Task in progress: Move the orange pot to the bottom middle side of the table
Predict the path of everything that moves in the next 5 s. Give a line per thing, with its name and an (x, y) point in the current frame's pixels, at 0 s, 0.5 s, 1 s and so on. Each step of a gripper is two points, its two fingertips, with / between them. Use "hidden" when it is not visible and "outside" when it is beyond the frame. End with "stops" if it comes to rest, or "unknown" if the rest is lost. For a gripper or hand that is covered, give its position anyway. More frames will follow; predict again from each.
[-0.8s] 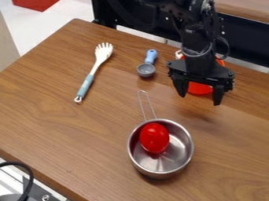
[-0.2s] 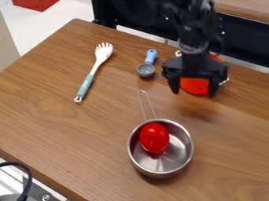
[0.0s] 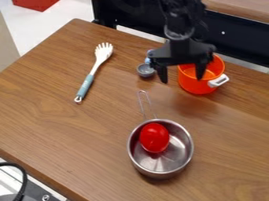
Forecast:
orange pot: (201, 73) (200, 72) (200, 72) (202, 72) (204, 66) (196, 55) (143, 72) (96, 96) (76, 104) (63, 108) (59, 112)
black robot gripper: (165, 83)/(199, 80) (163, 86)/(193, 78) (166, 87)/(190, 76) (175, 86)/(189, 76) (179, 79)/(188, 71) (167, 67)/(176, 59) (115, 77)/(124, 76) (71, 95)/(79, 99) (54, 100)/(60, 105) (43, 102)/(49, 107) (40, 104)/(45, 110)

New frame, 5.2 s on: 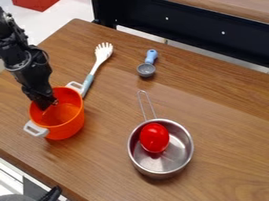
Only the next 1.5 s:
black robot gripper: (38, 105)/(43, 110) (34, 106)/(41, 112) (32, 102)/(50, 113) (35, 86)/(61, 97)

